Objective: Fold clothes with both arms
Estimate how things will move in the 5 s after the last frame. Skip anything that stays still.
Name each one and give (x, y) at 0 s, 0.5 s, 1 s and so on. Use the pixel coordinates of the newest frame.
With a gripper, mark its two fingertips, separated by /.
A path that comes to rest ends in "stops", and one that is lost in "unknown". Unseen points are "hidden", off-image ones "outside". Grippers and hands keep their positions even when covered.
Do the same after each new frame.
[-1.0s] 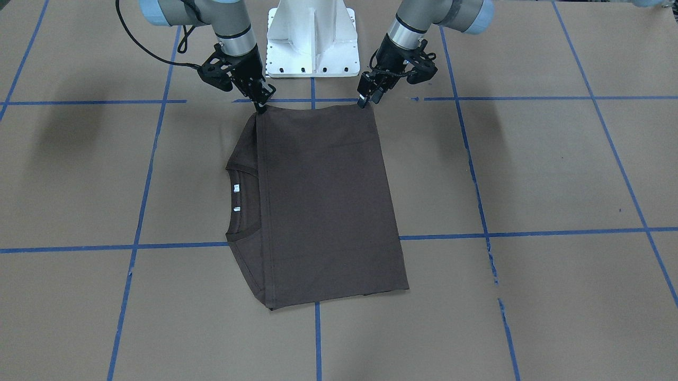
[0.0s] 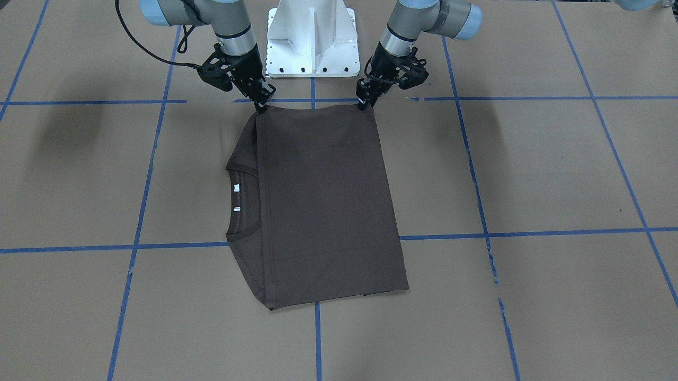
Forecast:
dark brown T-shirt: (315, 206) (310, 184) (306, 161) (303, 149) (305, 171) (306, 182) (306, 185) stops
robot's left gripper: (369, 107)/(359, 111) (361, 107)/(361, 107) (352, 75)/(352, 76) (350, 65)/(349, 65) (356, 128)/(355, 128) (367, 169)/(367, 169) (392, 241)/(385, 242) (428, 234)/(405, 236) (528, 230)/(500, 225) (668, 240)/(631, 230) outside
robot's right gripper: (263, 114)/(262, 113) (263, 113)/(262, 113) (261, 83)/(261, 83) (254, 67)/(254, 67) (261, 126)/(260, 126) (267, 178)/(267, 178) (280, 251)/(268, 244) (234, 281)/(202, 262) (86, 287)/(50, 272) outside outside

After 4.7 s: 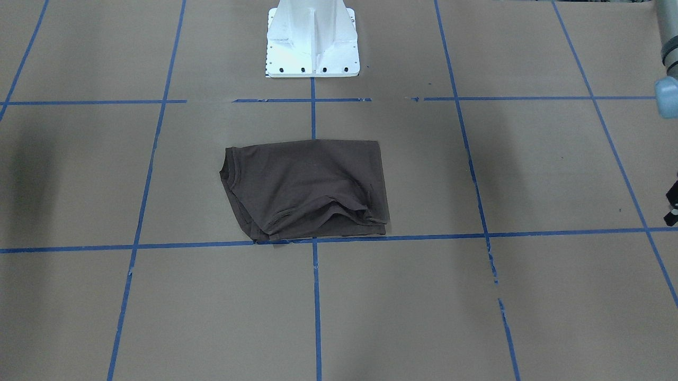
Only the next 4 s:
robot's left gripper: outside/(667, 224) outside outside outside outside outside outside outside outside

